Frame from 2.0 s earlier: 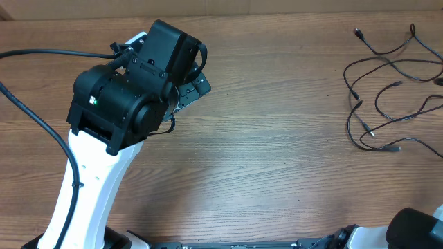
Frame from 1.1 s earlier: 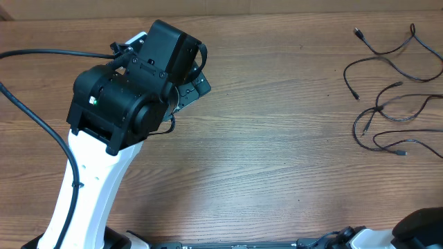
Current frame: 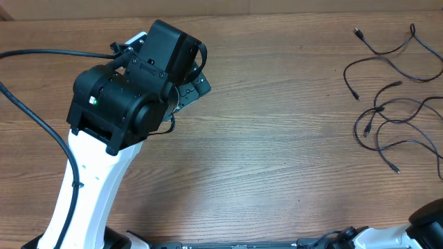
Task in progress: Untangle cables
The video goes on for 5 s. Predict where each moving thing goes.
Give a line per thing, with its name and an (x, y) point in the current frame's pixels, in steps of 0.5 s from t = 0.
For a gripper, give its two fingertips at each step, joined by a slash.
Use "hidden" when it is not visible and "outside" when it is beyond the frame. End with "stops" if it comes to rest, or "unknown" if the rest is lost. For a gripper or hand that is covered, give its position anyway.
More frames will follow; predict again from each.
robot's left gripper: (153, 105)/(193, 79) (153, 105)/(193, 79) (153, 105)/(193, 79) (153, 105)/(193, 79) (153, 105)/(193, 79) (153, 105)/(193, 79) (153, 105)/(193, 79) (158, 88)/(203, 73) (198, 63)/(241, 71) (175, 72)/(216, 89) (148, 96)/(189, 116)
robot's right gripper: outside outside (417, 65)/outside (300, 56)/(331, 60) (271, 65)/(302, 64) stops

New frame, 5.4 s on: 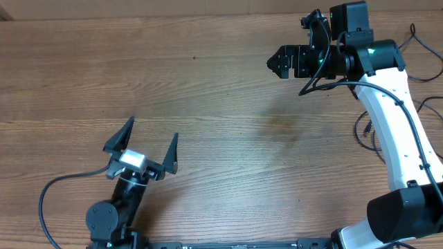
robot's left gripper: (135, 119)/(176, 133) (126, 134)/(165, 140) (124, 145)/(160, 146) (123, 145)/(159, 146) (118, 146)/(155, 146) stops
robot's right gripper: (271, 65)/(302, 64) (271, 65)/(302, 64) (271, 65)/(302, 64) (271, 65)/(302, 64) (271, 65)/(302, 64) (271, 65)/(302, 64) (271, 65)/(302, 64) (277, 72)/(309, 71) (280, 91)/(311, 87) (287, 106)/(319, 97) (293, 129)/(326, 118)

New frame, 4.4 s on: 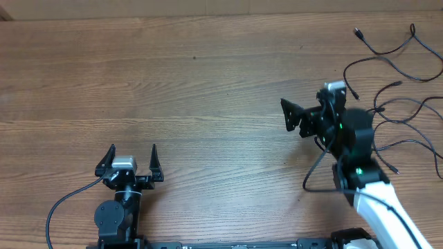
robot's right gripper: (285, 102)/(317, 94) (292, 125)/(325, 114) (296, 137)/(330, 127) (308, 142)/(342, 136) (312, 142)/(348, 136) (306, 146)/(343, 134) (310, 144)/(347, 134) stops

